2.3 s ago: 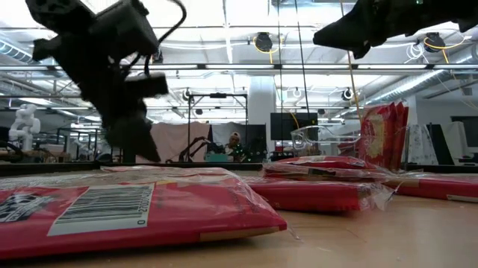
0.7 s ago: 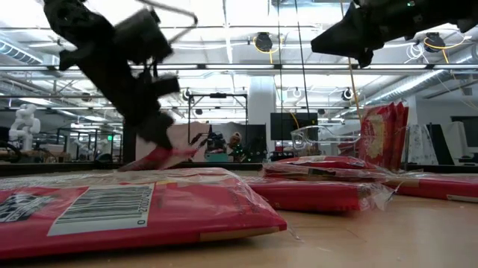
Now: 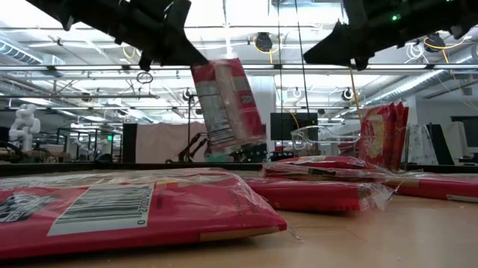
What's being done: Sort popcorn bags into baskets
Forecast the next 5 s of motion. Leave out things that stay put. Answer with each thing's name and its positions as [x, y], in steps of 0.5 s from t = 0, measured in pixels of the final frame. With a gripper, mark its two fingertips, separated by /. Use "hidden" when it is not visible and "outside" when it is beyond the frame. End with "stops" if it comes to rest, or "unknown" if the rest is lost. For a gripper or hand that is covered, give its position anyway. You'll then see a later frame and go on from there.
red popcorn bag: [229, 105] [224, 97] [218, 89] [233, 69] [233, 77] [227, 76] [246, 75] [264, 74] [289, 61] [314, 40] [316, 47]
robot's left gripper: [209, 62]/[209, 62] [212, 54]/[212, 54] [217, 42]/[217, 42] [225, 26]/[225, 26] [228, 32]/[228, 31] [232, 31]/[233, 30] [232, 35]/[233, 33] [222, 30]/[231, 12] [203, 54]/[219, 42] [212, 52]/[224, 40] [231, 41]/[249, 26]
robot's right gripper: [304, 56]/[306, 59] [266, 67]/[270, 71] [217, 41]/[233, 42] [216, 42]/[233, 41] [213, 50]/[230, 48] [214, 57]/[235, 55] [224, 57]/[229, 56] [236, 62]/[237, 62] [274, 31]/[276, 30] [328, 16]/[330, 16] [338, 33]/[339, 33]

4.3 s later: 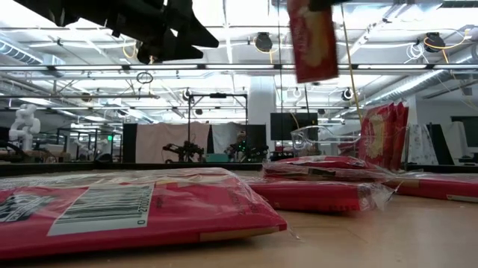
red popcorn bag: [313, 38] [315, 45] [315, 51] [308, 54] [301, 57] [302, 53] [314, 71] [306, 76] [297, 72] [305, 71] [313, 71]
robot's left gripper: [206, 54]/[220, 44] [222, 43]/[235, 26] [272, 41]/[299, 41] [296, 56]/[328, 68] [289, 72]/[303, 80] [292, 78]/[293, 79] [288, 86]/[289, 86] [267, 81]/[268, 82] [268, 75]/[268, 76] [273, 72]/[274, 73] [277, 73]/[277, 73]
robot's right gripper: [313, 9]/[314, 9] [338, 32]/[340, 32] [329, 27]/[331, 28] [325, 36]/[326, 38] [319, 35]/[320, 36] [320, 30]/[321, 31] [328, 8]/[335, 20] outside/[349, 13] [355, 29]/[358, 56] [342, 43]/[345, 67] [331, 56]/[333, 74]

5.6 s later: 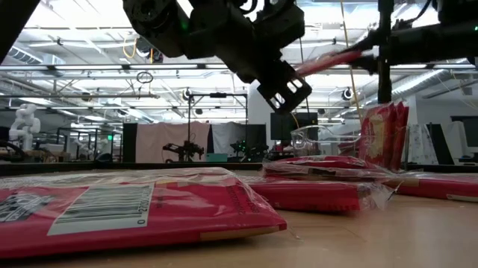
red popcorn bag: [319, 67] [318, 42] [335, 57] [352, 93] [361, 118] [366, 130] [368, 134] [370, 136] [373, 137] stops
robot's left gripper: [276, 75]/[285, 85] [251, 60]/[273, 77] [262, 18]/[278, 23] [306, 10]/[311, 5] [313, 18]/[315, 15] [312, 25]/[314, 23] [312, 26]/[314, 23] [312, 26]/[314, 23] [312, 26]/[314, 23] [312, 26]/[314, 23] [306, 45]/[308, 43]
robot's right gripper: [332, 54]/[332, 55] [330, 18]/[330, 18] [343, 31]/[343, 31] [352, 69]/[352, 69] [359, 95]/[359, 95] [365, 103]/[365, 103] [366, 109]/[366, 109] [366, 109]/[368, 109] [370, 105]/[374, 104] [370, 100]/[375, 99] [354, 75]/[357, 75]

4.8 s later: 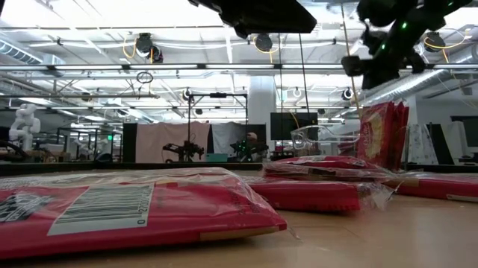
red popcorn bag: [327, 164] [327, 164] [327, 164] [327, 164] [332, 165] [337, 166] [342, 166] [345, 165] [345, 165] [340, 147] [333, 126]
robot's left gripper: [311, 28]/[313, 26] [283, 82]/[285, 80] [274, 83]/[277, 82] [279, 112]/[285, 118] [285, 157]/[291, 166] [289, 172]/[289, 172] [291, 170]/[291, 170] [292, 166]/[292, 167] [294, 165]/[294, 165] [295, 164]/[296, 165] [253, 115]/[256, 111]
robot's right gripper: [362, 87]/[366, 87] [345, 65]/[347, 67] [336, 60]/[336, 64] [362, 69]/[359, 73] [377, 96]/[372, 98] [374, 104]/[368, 106] [393, 150]/[384, 147] [403, 165]/[372, 140] [396, 186]/[370, 165] [377, 171]/[371, 166] [357, 124]/[357, 124]

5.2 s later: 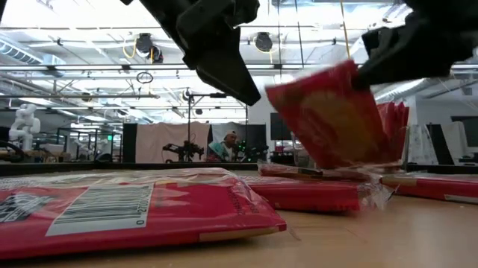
red popcorn bag: [331, 118] [325, 72] [317, 36] [305, 16] [292, 12] [286, 19] [289, 24] [291, 37] [276, 48] [261, 60] [259, 68]
robot's left gripper: [254, 103]/[257, 100] [266, 87]/[272, 82] [299, 38]/[312, 29] [290, 39]/[327, 31] [284, 40]/[315, 33] [269, 43]/[300, 39] [282, 52]/[287, 52] [275, 65]/[276, 65] [251, 77]/[251, 78] [234, 72]/[234, 73] [232, 76]/[232, 77]
robot's right gripper: [352, 80]/[351, 80] [342, 13]/[342, 13] outside outside outside outside outside outside/[297, 5] outside/[305, 18] [299, 5]/[304, 32] [294, 27]/[300, 51]

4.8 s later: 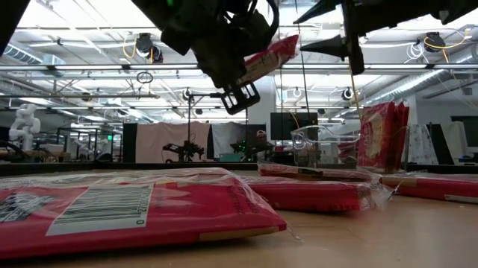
red popcorn bag: [258, 66] [259, 71] [259, 73] [258, 73] [269, 70] [286, 67] [319, 66] [342, 86] [353, 105] [356, 120] [359, 129]
robot's left gripper: [232, 75]/[233, 75] [231, 76]/[232, 77] [231, 76]/[231, 77] [231, 76]/[231, 77] [242, 81]/[245, 90] [234, 47]/[249, 68] [265, 47]/[276, 53] [281, 59]/[289, 61] stops
robot's right gripper: [294, 22]/[301, 46] [290, 42]/[297, 64] [285, 55]/[290, 70] [280, 56]/[282, 64] [282, 59]/[282, 59] [305, 52]/[305, 52] [335, 45]/[335, 45] [355, 64]/[355, 64] [359, 86]/[359, 86] [362, 97]/[362, 97] [365, 103]/[365, 103]

